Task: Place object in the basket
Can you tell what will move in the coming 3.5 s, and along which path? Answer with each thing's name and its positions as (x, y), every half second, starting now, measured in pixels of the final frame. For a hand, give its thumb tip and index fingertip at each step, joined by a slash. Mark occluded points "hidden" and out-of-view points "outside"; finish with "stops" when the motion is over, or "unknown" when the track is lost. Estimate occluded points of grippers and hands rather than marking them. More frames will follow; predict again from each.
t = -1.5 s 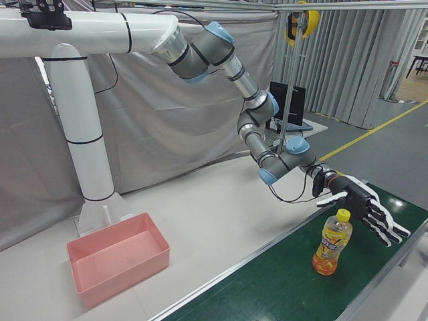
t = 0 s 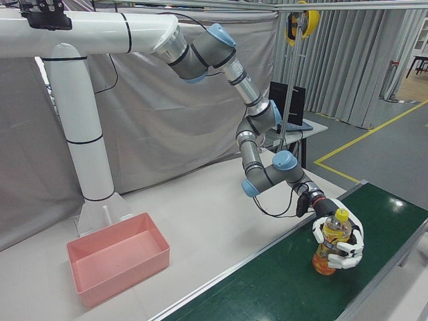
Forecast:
tea bottle with yellow cap: (332, 243) (266, 227) (201, 211) (129, 215) (120, 222) (121, 229) (111, 245) (99, 261)
five-fingered robot hand: (321, 241)/(338, 245) (254, 222)/(263, 228) (187, 204)/(189, 212) (129, 198)/(114, 216) (120, 201)/(102, 224) (119, 207)/(101, 233) (116, 205)/(99, 243) (112, 201)/(96, 252)

